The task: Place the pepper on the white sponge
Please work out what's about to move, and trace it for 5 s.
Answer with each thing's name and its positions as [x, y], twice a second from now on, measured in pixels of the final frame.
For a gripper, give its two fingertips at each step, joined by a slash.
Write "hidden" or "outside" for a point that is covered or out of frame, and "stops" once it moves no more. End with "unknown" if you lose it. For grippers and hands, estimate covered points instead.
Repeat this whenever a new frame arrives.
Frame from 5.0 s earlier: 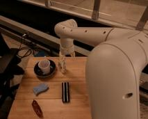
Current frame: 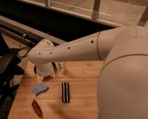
dark red pepper: [37, 108] [37, 108] [37, 108] [37, 108] [37, 108] [37, 108] [38, 107] [39, 106] [40, 105] [41, 104] [42, 103]
robot's right gripper: [39, 82]/[54, 76] [38, 96]/[53, 88] [36, 102]/[50, 94] [32, 108]/[46, 97] [29, 110]/[44, 100] [28, 111]/[43, 100] [30, 110]/[44, 100] [33, 110]/[47, 100] [33, 112]/[46, 104] [38, 109]/[42, 107] [39, 105]/[42, 102]

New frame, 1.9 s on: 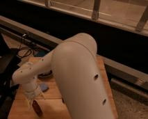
dark red pepper: [37, 108] [37, 108] [38, 107] [39, 106] [40, 105] [41, 104] [41, 103] [41, 101] [41, 98] [40, 95] [40, 93]
robot's right gripper: [30, 110]/[44, 99] [29, 110]/[44, 100] [30, 111]/[44, 100] [33, 109]/[46, 100] [33, 113]/[46, 104] [37, 110]/[44, 106] [38, 105]/[42, 103] [42, 99]/[45, 97] [43, 96]/[47, 94] [43, 93]/[46, 91] [42, 90]/[45, 88]

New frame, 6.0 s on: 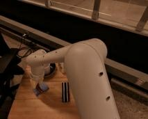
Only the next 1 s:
robot's right gripper: [34, 88]/[39, 85] [30, 90]/[41, 82] [34, 89]/[46, 81]

